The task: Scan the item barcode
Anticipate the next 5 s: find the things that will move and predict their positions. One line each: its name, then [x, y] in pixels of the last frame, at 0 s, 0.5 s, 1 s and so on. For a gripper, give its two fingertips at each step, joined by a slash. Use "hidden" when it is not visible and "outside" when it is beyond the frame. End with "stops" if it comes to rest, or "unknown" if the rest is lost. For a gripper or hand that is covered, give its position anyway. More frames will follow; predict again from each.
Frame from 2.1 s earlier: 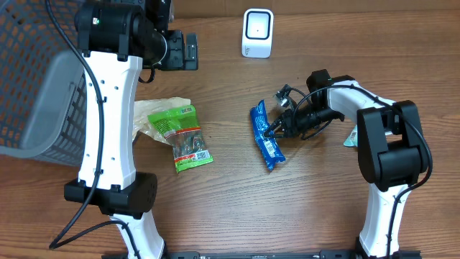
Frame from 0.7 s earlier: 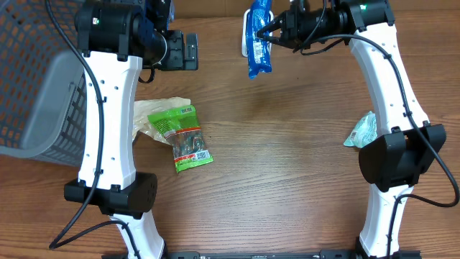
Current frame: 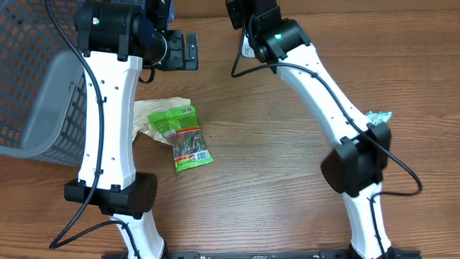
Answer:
blue Oreo pack: hidden hidden [255, 1] [247, 8] [250, 14] [284, 25] [356, 42] [381, 93] [352, 95] stops
light teal packet: [367, 130] [367, 130] [367, 130] [367, 130] [367, 130] [367, 130] [367, 130] [369, 132] [374, 138] stops
robot's right gripper: outside outside outside [252, 6]/[252, 6] [259, 5]/[259, 5] [254, 31]/[255, 31] [393, 28]/[393, 28] [388, 90]/[389, 90] [363, 84]/[374, 93] [247, 92]/[263, 93] [196, 132]/[215, 128]

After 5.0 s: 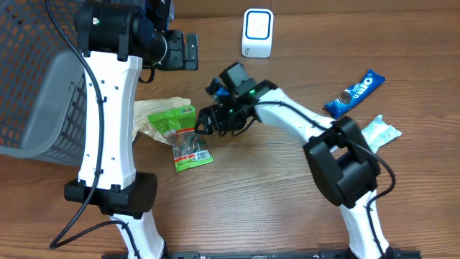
green snack bag: [183, 137] [182, 138] [178, 143] [195, 141] [222, 133] [225, 133] [223, 135] [209, 142] [205, 144] [232, 100] [252, 48]
robot's left gripper: [150, 62]/[193, 58] [149, 57]/[192, 52] [112, 54]/[155, 40] stops
robot's right gripper: [196, 132]/[215, 128] [184, 139]/[202, 132] [182, 142]/[185, 141] [210, 133]/[210, 133] [234, 134]/[246, 138] [237, 115]/[264, 112] [222, 122]/[240, 125] [209, 134]/[230, 140] [205, 145]/[205, 145] [241, 92]/[241, 92] [270, 24]/[270, 24]

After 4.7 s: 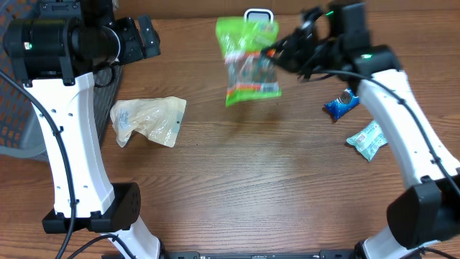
green snack bag: [249, 60] [253, 40] [252, 26] [228, 10] [226, 11] [234, 29] [235, 26] [236, 22] [246, 27] [257, 40] [251, 60]
robot's right gripper: [262, 53]/[262, 53] [268, 26]/[268, 27] [273, 26]/[273, 26] [239, 4]/[239, 4] [248, 2]/[248, 1] [246, 25]/[246, 25] [244, 19]/[244, 18] [248, 13]/[248, 13] [269, 3]/[269, 3] [251, 35]/[251, 35] [231, 40]/[231, 40]

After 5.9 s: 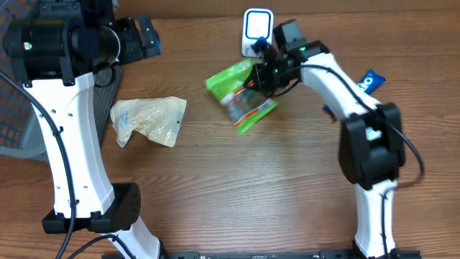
green snack bag: [240, 95] [327, 89] [391, 104] [410, 121] [421, 124] stops
beige food pouch: [147, 120] [147, 120] [147, 120] [147, 120] [147, 120] [147, 120] [145, 118] [152, 118] [165, 121] [219, 106] [219, 108]
robot's right gripper: [244, 87]/[244, 87] [354, 74]/[354, 74] [404, 97]/[404, 97] [351, 91]/[389, 98] [261, 49]/[286, 56] [178, 105]/[200, 105] [157, 126]/[181, 121] [163, 115]/[170, 112] [195, 121]/[195, 121] [247, 105]/[261, 105] [215, 90]/[237, 73]

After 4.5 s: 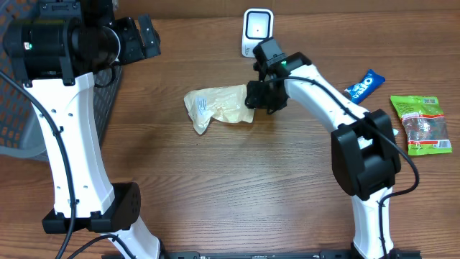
beige food pouch: [219, 106] [219, 108] [219, 106] [218, 105] [237, 103] [259, 99] [273, 87] [275, 84] [237, 112] [232, 122] [232, 121]
robot's right gripper: [247, 105]/[261, 105] [215, 90]/[237, 73] [219, 123]/[226, 97] [216, 111]/[217, 102] [222, 134]/[222, 134] [257, 92]/[257, 92] [269, 68]/[269, 68] [271, 77]/[271, 77] [219, 123]/[219, 123] [254, 106]/[266, 111] [253, 96]/[270, 99]

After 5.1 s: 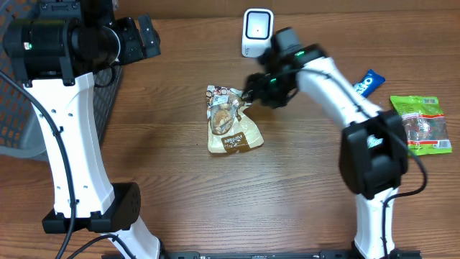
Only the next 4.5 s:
beige food pouch: [232, 121] [233, 120] [236, 121] [242, 101] [254, 80] [268, 77] [280, 70] [299, 24] [283, 14] [276, 17]
robot's right gripper: [238, 102]/[259, 104] [227, 116]/[252, 116] [237, 119]/[237, 119] [244, 83]/[244, 83] [254, 73]/[254, 73] [270, 73]/[270, 73] [285, 72]/[285, 72] [294, 17]/[294, 17] [284, 14]/[284, 14] [275, 19]/[275, 19]

